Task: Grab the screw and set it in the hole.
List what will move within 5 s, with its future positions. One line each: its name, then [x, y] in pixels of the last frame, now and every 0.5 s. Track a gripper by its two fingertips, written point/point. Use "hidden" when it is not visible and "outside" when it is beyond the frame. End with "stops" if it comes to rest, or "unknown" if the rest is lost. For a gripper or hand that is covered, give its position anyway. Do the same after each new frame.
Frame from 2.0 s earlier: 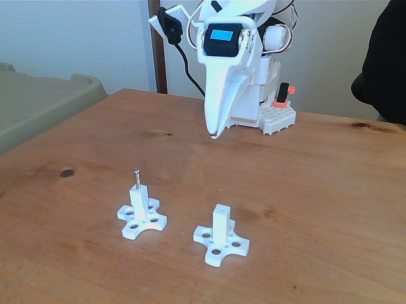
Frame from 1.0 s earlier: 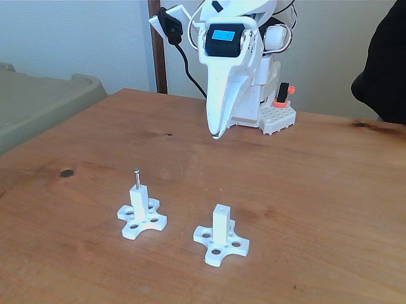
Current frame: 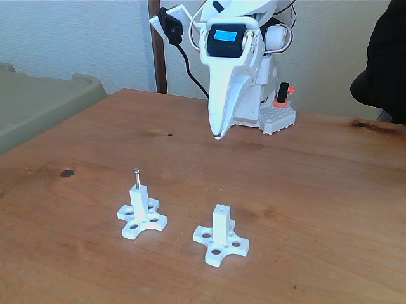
gripper: [218, 136]/[218, 136] [214, 123]/[214, 123] [207, 105]/[207, 105] [181, 108]/[181, 108] [154, 124]/[148, 125] [147, 137]/[137, 138] [148, 149]/[138, 151] [144, 156]/[131, 159] [146, 161]/[133, 164] [145, 170]/[133, 174] [144, 170]/[132, 174]

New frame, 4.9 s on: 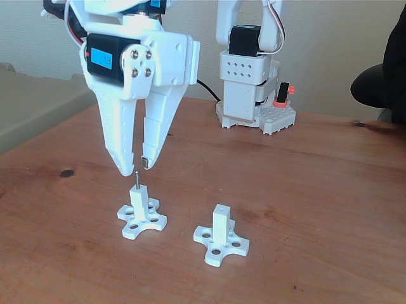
gripper: [144, 170]/[131, 174] [145, 173]/[133, 178] [143, 174]/[130, 178] [144, 176]/[132, 181] [146, 178]/[135, 182] [143, 179]/[134, 183] [143, 179]/[136, 182] [139, 181]/[137, 182] [133, 183]/[131, 183] stops

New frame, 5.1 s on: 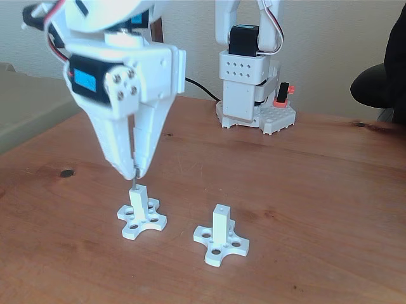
silver screw: [135, 177] [135, 167] [166, 173] [196, 179] [226, 186] [224, 189] [222, 192] [222, 194] stops
gripper: [129, 181]/[128, 181] [133, 168]/[131, 169] [177, 172]/[176, 173] [220, 177]/[219, 178] [229, 187]/[229, 188] [230, 189]/[229, 190] [225, 194]/[224, 195] [225, 194]/[224, 195] [225, 197]/[224, 198] stops

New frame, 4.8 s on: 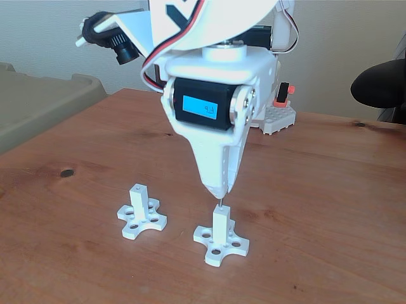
gripper: [225, 198]/[224, 199] [226, 200]/[225, 201] [226, 201]/[225, 202] [226, 204]/[225, 205] [227, 202]/[225, 204] [229, 201]/[227, 204] [229, 200]/[223, 209] [231, 194]/[216, 216] [239, 179]/[218, 210] [219, 132]/[194, 147] [215, 92]/[214, 92]

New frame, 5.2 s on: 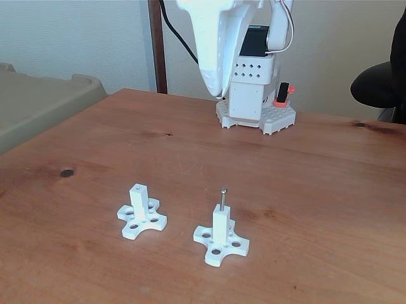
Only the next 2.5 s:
gripper: [215, 97]/[215, 97] [208, 116]/[208, 116] [212, 131]/[212, 131] [210, 131]/[210, 131] [207, 129]/[207, 129] [207, 129]/[207, 129]

